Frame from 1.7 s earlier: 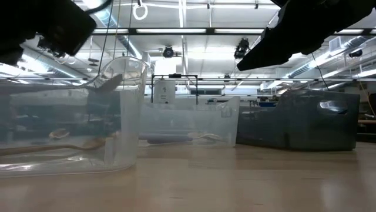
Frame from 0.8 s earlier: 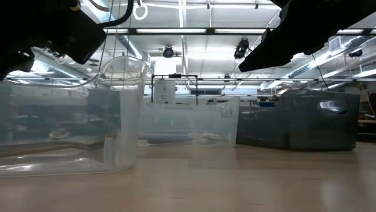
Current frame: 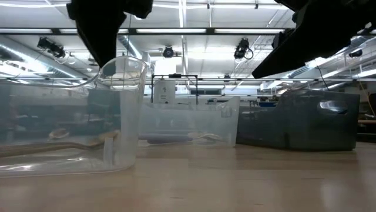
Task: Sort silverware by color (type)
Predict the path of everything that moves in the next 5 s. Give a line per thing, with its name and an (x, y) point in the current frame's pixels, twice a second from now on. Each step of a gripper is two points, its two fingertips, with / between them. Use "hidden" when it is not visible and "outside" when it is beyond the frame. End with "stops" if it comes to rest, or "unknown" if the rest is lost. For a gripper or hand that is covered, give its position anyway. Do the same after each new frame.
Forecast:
robot's left gripper: (108, 75)/(110, 74) (135, 78)/(139, 79) (154, 87)/(158, 88) (167, 107)/(172, 107) (174, 125)/(179, 124) (179, 134)/(185, 134) (174, 137)/(179, 137) (163, 140)/(167, 140) (163, 138)/(164, 138) (170, 129)/(170, 129) (170, 136)/(175, 136)
robot's right gripper: (262, 69)/(254, 76) (270, 91)/(263, 96) (270, 68)/(263, 75) (270, 45)/(264, 57) (288, 51)/(276, 66) (289, 45)/(276, 63) (289, 44)/(276, 62) stops

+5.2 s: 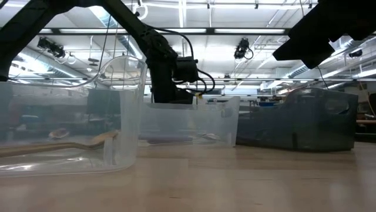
wooden spoon: (187, 137) (187, 137) (188, 137) (188, 138) (188, 138) (188, 138) (190, 134) (191, 114) (182, 77) (167, 60) hidden
robot's left gripper: (169, 139)/(174, 140) (176, 140)/(176, 140) (189, 134)/(189, 134) (196, 131)/(197, 131) (201, 136)/(206, 137) (198, 145)/(198, 145) (203, 131)/(203, 131) (201, 121)/(201, 121) (190, 69)/(191, 68) (160, 59)/(160, 59) (127, 36)/(126, 35)
robot's right gripper: (289, 39)/(275, 58) (289, 39)/(275, 58) (289, 42)/(276, 60) (289, 42)/(276, 60) (288, 39)/(275, 57) (287, 37)/(274, 55) (288, 39)/(275, 57) (289, 41)/(275, 58) (286, 43)/(273, 58) (284, 39)/(270, 55) (284, 32)/(270, 49)

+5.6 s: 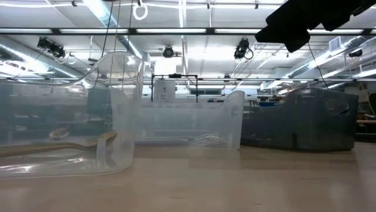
wooden spoon: hidden hidden (60, 39) (48, 77) (47, 90) (48, 144) (52, 144) stops
robot's left gripper: outside (61, 8)/(61, 7) (57, 16)/(57, 15) (50, 80)/(50, 80) (45, 94)/(45, 94) (44, 96)/(46, 95) (58, 67)/(62, 65) (81, 58)/(84, 58) (92, 64)/(95, 65) (77, 80)/(80, 80) (57, 106)/(61, 107)
robot's right gripper: (266, 26)/(256, 40) (261, 19)/(251, 33) (259, 30)/(250, 40) (257, 30)/(248, 40) (257, 27)/(247, 38) (258, 26)/(248, 37) (264, 23)/(253, 36) (282, 9)/(268, 26) (293, 6)/(277, 25) (293, 7)/(277, 26) (290, 7)/(274, 25)

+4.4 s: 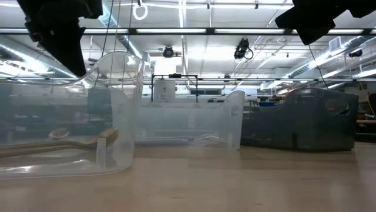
iridescent metal spoon: (52, 137) (52, 137) (52, 137) (52, 137) (52, 137) (52, 138) (53, 138) (57, 137) (67, 131) (96, 106) (130, 77)
robot's left gripper: (81, 77)/(84, 77) (58, 103)/(62, 103) (48, 119)/(57, 123) (52, 133)/(64, 134) (43, 137)/(56, 137) (39, 144)/(49, 144) (41, 144)/(42, 144) (54, 135)/(55, 135) (69, 130)/(69, 130) (95, 102)/(95, 101) (131, 77)/(131, 76)
robot's right gripper: (293, 7)/(277, 26) (291, 7)/(275, 25) (284, 11)/(269, 27) (284, 7)/(269, 23) (288, 5)/(271, 22) (287, 1)/(270, 19) (287, 1)/(270, 19) (287, 4)/(271, 22) (287, 5)/(271, 23) (282, 16)/(268, 30) (284, 27)/(271, 40)

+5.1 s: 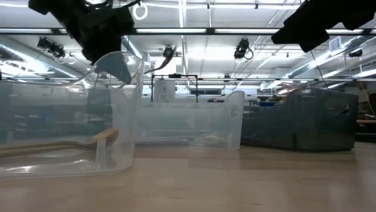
iridescent metal spoon: (136, 71) (173, 66) (209, 61) (234, 57) (243, 56) (251, 55) (257, 57) (265, 61) (282, 73) (301, 89) (308, 96)
robot's left gripper: (134, 81)/(134, 81) (173, 73)/(173, 73) (207, 71)/(207, 71) (219, 65)/(219, 65) (223, 59)/(222, 60) (236, 61)/(236, 62) (239, 56)/(239, 57) (241, 53)/(238, 60) (245, 38)/(245, 46) (212, 37)/(210, 43) (194, 57)/(188, 64)
robot's right gripper: (285, 29)/(273, 42) (319, 25)/(302, 42) outside/(359, 65) (322, 6)/(312, 26) (274, 8)/(275, 23) (256, 40)/(259, 54) (251, 57)/(253, 64) (251, 59)/(251, 59) (274, 73)/(274, 73) (292, 93)/(292, 93) (301, 101)/(301, 101)

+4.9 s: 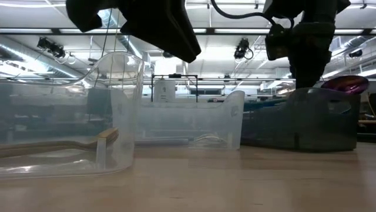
robot's left gripper: (196, 53)/(192, 60) (183, 74)/(178, 80) (157, 50)/(153, 51) (163, 47)/(161, 47) (165, 55)/(164, 56) (151, 53)/(149, 53) (147, 53)/(145, 52) (148, 48)/(146, 46) stops
robot's right gripper: (299, 99)/(299, 99) (303, 101)/(303, 101) (294, 99)/(294, 100) (277, 81)/(276, 84) (261, 78)/(261, 81) (241, 74)/(241, 77) (217, 82)/(217, 84) (222, 99)/(221, 103) (233, 113)/(232, 117) (237, 114)/(233, 117) (230, 111)/(228, 113)

